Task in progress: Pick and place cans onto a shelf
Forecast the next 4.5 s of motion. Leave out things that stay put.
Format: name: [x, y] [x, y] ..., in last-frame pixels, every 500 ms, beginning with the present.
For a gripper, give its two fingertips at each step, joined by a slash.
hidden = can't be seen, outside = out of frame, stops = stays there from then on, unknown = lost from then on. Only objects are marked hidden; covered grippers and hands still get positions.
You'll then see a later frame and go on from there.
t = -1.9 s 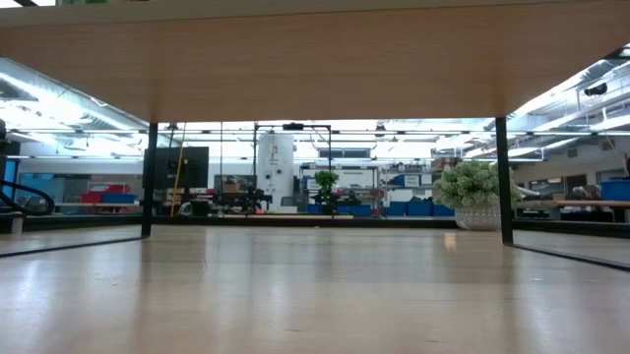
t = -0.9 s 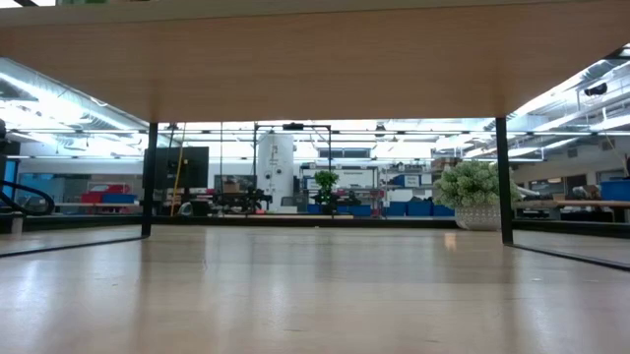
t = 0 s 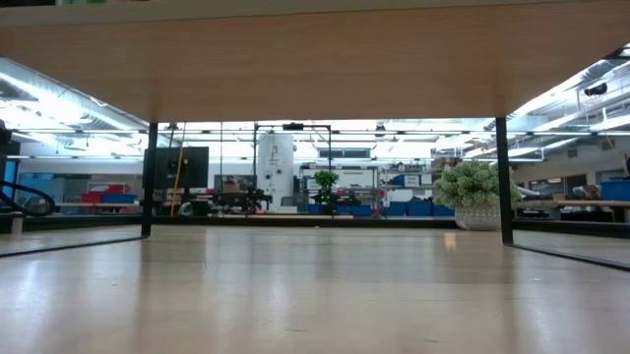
left gripper: outside outside [115, 126]/[123, 125] [114, 134]/[121, 134] [108, 141]/[116, 142] [112, 133]/[119, 133] [118, 120]/[124, 121] stops
right gripper: outside outside [546, 117]/[555, 116] [549, 145]/[558, 143] [540, 161]/[548, 160] [537, 157]/[545, 156] [537, 148]/[544, 147] stops

